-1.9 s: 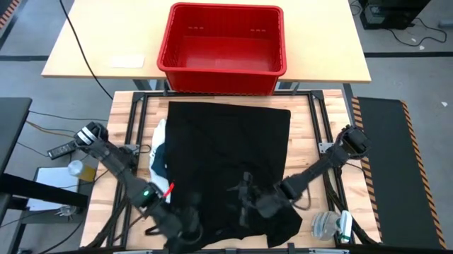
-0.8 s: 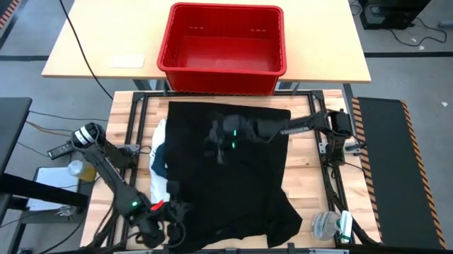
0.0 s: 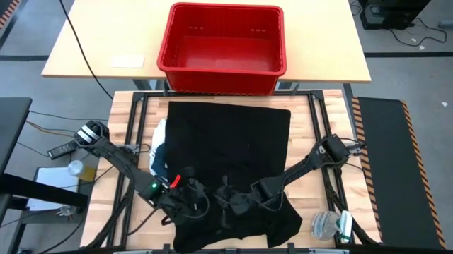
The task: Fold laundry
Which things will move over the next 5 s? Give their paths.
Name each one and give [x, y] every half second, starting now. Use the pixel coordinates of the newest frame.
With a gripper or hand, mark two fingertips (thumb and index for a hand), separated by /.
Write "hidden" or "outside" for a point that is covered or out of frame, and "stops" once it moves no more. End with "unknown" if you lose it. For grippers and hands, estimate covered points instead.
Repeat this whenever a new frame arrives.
robot's left gripper: [211, 190]/[211, 190] [211, 195]/[211, 196] [213, 197]/[213, 198] [213, 200]/[213, 201] [212, 204]/[213, 204] [208, 216]/[208, 217] [189, 232]/[188, 232] [184, 228]/[184, 228] [186, 229]/[186, 230] [191, 225]/[191, 225] [192, 228]/[192, 229]
robot's right gripper: [208, 210]/[209, 199] [205, 216]/[208, 205] [201, 215]/[204, 205] [200, 214]/[201, 205] [205, 212]/[203, 207] [208, 219]/[209, 214] [202, 222]/[199, 216] [198, 230]/[192, 215] [191, 233]/[187, 218] [193, 226]/[190, 215] [192, 222]/[192, 221]

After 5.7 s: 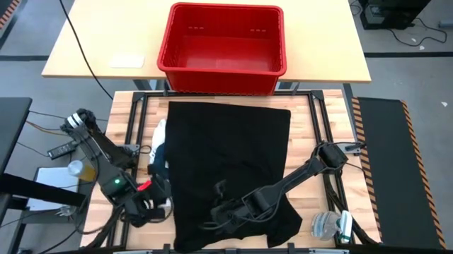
black t-shirt: [229, 174] [230, 174] [230, 174] [230, 174] [230, 174] [232, 173] [238, 172] [242, 172] stops
robot's left gripper: [176, 185]/[177, 194] [174, 160]/[173, 167] [172, 154]/[170, 160] [175, 152]/[173, 158] [174, 154]/[174, 154] [179, 139]/[179, 139] [194, 134]/[194, 134] [219, 151]/[219, 152] [231, 152]/[231, 152] [234, 151]/[230, 154] [206, 135]/[202, 141]
robot's right gripper: [210, 206]/[210, 205] [227, 216]/[227, 216] [225, 216]/[224, 215] [223, 216]/[223, 216] [223, 217]/[223, 216] [220, 214]/[220, 213] [226, 232]/[226, 231] [242, 233]/[241, 233] [251, 227]/[251, 226] [255, 226]/[255, 226] [252, 221]/[252, 220]

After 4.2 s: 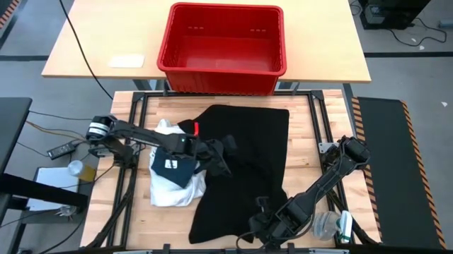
human hand: outside outside outside outside outside outside outside [197, 250]/[208, 245] [206, 243]/[216, 238] outside outside
robot's left gripper: [232, 153]/[231, 154] [226, 139]/[221, 145] [203, 133]/[200, 139] [200, 128]/[197, 135] [198, 131]/[195, 137] [194, 119]/[193, 120] [227, 105]/[227, 105] [233, 113]/[233, 113] [242, 115]/[241, 116] [248, 106]/[244, 114] [221, 121]/[217, 130]
robot's right gripper: [255, 228]/[255, 227] [254, 224]/[254, 224] [251, 220]/[251, 220] [250, 218]/[250, 217] [249, 217]/[249, 217] [249, 218]/[249, 217] [246, 221]/[246, 220] [246, 220]/[246, 219] [246, 219]/[246, 219] [245, 220]/[245, 219] [250, 223]/[250, 222]

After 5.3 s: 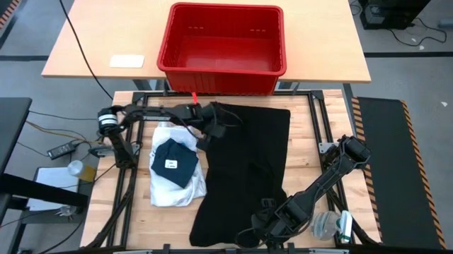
robot's left gripper: [222, 130]/[218, 138] [226, 122]/[224, 129] [231, 132]/[229, 140] [225, 155]/[223, 163] [224, 151]/[224, 159] [224, 148]/[223, 157] [226, 144]/[226, 152] [226, 144]/[226, 152] [225, 144]/[225, 153] [232, 156]/[231, 164] [234, 157]/[234, 165]
robot's right gripper: [262, 232]/[262, 231] [273, 247]/[273, 237] [268, 204]/[271, 191] [253, 151]/[256, 142] [250, 123]/[253, 116] [250, 116]/[253, 110] [247, 118]/[250, 108] [243, 123]/[245, 113] [258, 131]/[258, 121] [264, 128]/[265, 120] [264, 128]/[264, 121]

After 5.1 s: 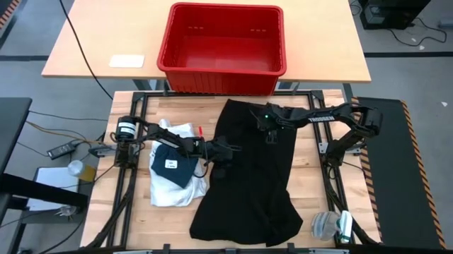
robot's left gripper: [234, 157]/[233, 165] [234, 157]/[233, 165] [233, 159]/[232, 167] [233, 161]/[232, 169] [233, 161]/[231, 169] [233, 161]/[232, 169] [233, 161]/[232, 169] [231, 150]/[231, 158] [236, 186]/[233, 196] [244, 206]/[241, 216] [246, 208]/[244, 218]
robot's right gripper: [263, 129]/[264, 122] [265, 127]/[265, 121] [272, 112]/[272, 112] [276, 96]/[276, 96] [281, 104]/[282, 101] [277, 113]/[281, 101] [258, 152]/[261, 143] [266, 185]/[268, 175] [268, 218]/[268, 207] [268, 242]/[268, 230] [271, 245]/[272, 236]

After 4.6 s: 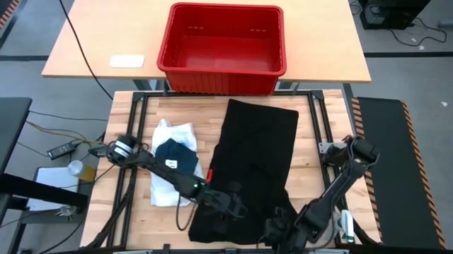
robot's left gripper: [246, 208]/[243, 218] [246, 209]/[243, 219] [241, 219]/[237, 229] [220, 215]/[217, 225] [218, 208]/[217, 217] [205, 212]/[204, 222] [194, 215]/[193, 226] [194, 218]/[193, 229] [197, 216]/[196, 227] stops
robot's right gripper: [267, 245]/[268, 233] [270, 246]/[271, 236] [267, 236]/[267, 235] [257, 233]/[257, 233] [229, 219]/[229, 219] [210, 218]/[210, 218] [201, 221]/[201, 220] [203, 221]/[201, 217] [217, 216]/[213, 202] [228, 211]/[226, 200] [229, 208]/[228, 201]

